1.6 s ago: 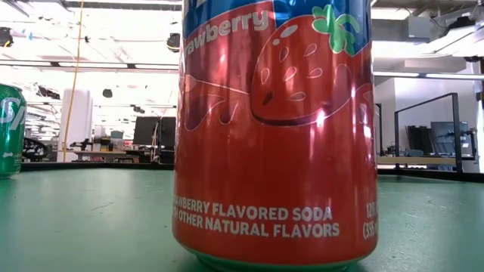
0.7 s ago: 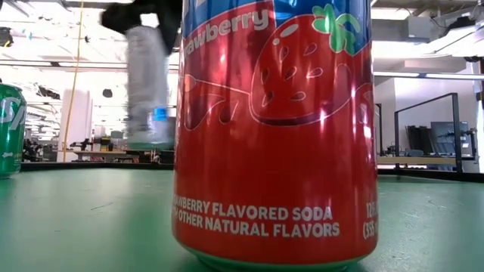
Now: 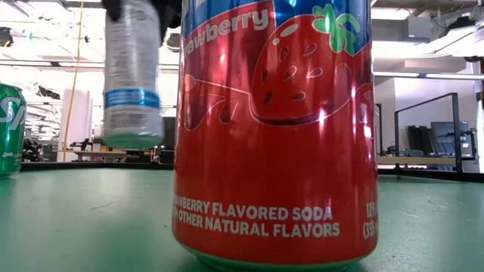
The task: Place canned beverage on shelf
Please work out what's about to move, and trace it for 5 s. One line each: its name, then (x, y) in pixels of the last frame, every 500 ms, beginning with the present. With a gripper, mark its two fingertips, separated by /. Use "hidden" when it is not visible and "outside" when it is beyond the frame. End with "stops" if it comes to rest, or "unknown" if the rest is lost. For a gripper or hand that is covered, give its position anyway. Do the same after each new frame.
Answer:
white Celsius can: (132, 73) (106, 82) (80, 91) (59, 97) (59, 97) (59, 97) (60, 96) (63, 95) (103, 91) (171, 87) (160, 91)
robot's left gripper: (158, 44)/(121, 22) (127, 46)/(67, 26) (120, 58)/(45, 33) (130, 44)/(47, 10) (114, 21)/outside (86, 24)/(115, 2) (74, 41)/(115, 23) (71, 42)/(112, 21) (110, 51)/(130, 31) (192, 47)/(168, 28) (197, 44)/(156, 37)
robot's right gripper: outside outside outside outside outside outside outside/(347, 10) outside/(346, 8) outside/(351, 7) outside outside

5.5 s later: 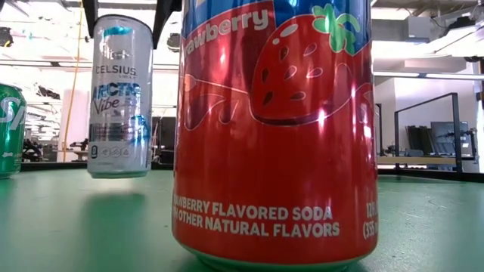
white Celsius can: (121, 97) (130, 93) (133, 104) (132, 113) stops
robot's left gripper: (160, 46)/(111, 39) (163, 43)/(109, 34) (172, 42)/(113, 34) (178, 34)/(125, 27) outside (158, 7)/(147, 5) (136, 45)/(134, 44) (131, 78)/(131, 78) (148, 81)/(148, 81) (147, 84)/(147, 84) (139, 84)/(139, 84)
robot's right gripper: outside outside outside outside outside/(292, 5) outside/(225, 13) outside/(171, 7) (130, 42)/(131, 44) (131, 46)/(131, 47) (135, 59)/(136, 59) (144, 73)/(144, 73)

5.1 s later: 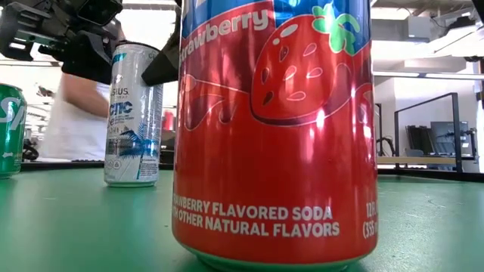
robot's left gripper: (137, 84)/(137, 84) (130, 89)/(130, 89) (122, 92)/(122, 92) (120, 93)/(120, 93) (112, 82)/(112, 82) (112, 46)/(112, 46) outside outside outside outside (81, 5)/(81, 5)
robot's right gripper: (148, 78)/(148, 79) (153, 86)/(153, 86) (160, 88)/(160, 88) (164, 73)/(165, 73) (164, 33)/(164, 34) outside outside/(158, 10) outside/(160, 12) (113, 4)/(144, 33) (118, 13)/(149, 38) (121, 21)/(149, 43)

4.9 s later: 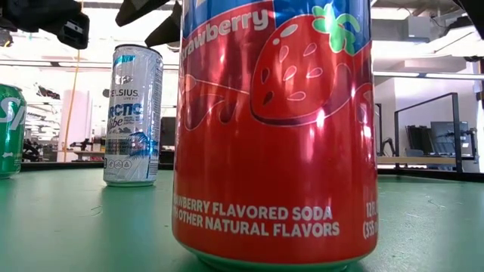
robot's left gripper: (80, 4)/(80, 4) (79, 8)/(79, 8) (72, 4)/(72, 4) (64, 2)/(64, 2) (66, 4)/(66, 4) stops
robot's right gripper: (121, 20)/(150, 42) outside/(142, 8) outside/(153, 2) outside outside/(209, 11) outside/(208, 7) outside/(163, 21) (139, 3)/(161, 28) outside/(155, 13) outside/(143, 0) outside/(152, 16)

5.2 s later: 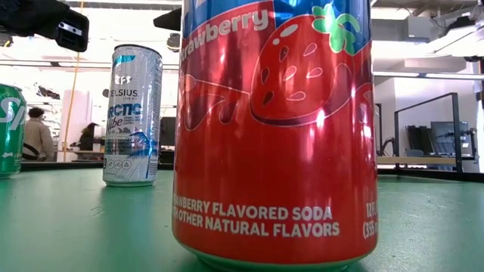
white Celsius can: (133, 116) (133, 116) (133, 116) (133, 116) (133, 116) (133, 116) (132, 116) (201, 49) hidden hidden (402, 98)
robot's right gripper: outside/(156, 21) outside/(155, 16) (105, 16)/(145, 50) (108, 27)/(148, 60) (111, 36)/(150, 67) (113, 42)/(152, 72) (120, 47)/(147, 68) outside/(203, 5) outside (387, 13)/(385, 27) (391, 57)/(399, 64)

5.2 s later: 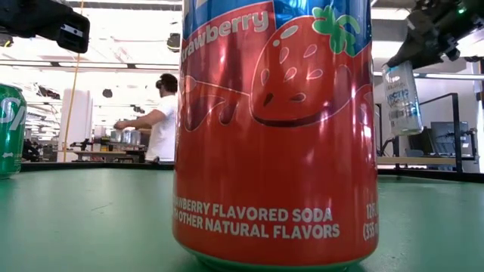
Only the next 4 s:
white Celsius can: (402, 98) (403, 116) (392, 121) stops
robot's right gripper: (387, 67)/(397, 72) (380, 86)/(393, 90) (374, 93)/(386, 97) (378, 87)/(392, 92) (377, 84)/(393, 91) (381, 66)/(401, 76) (381, 67)/(402, 73) (378, 80)/(400, 81) (378, 89)/(403, 88)

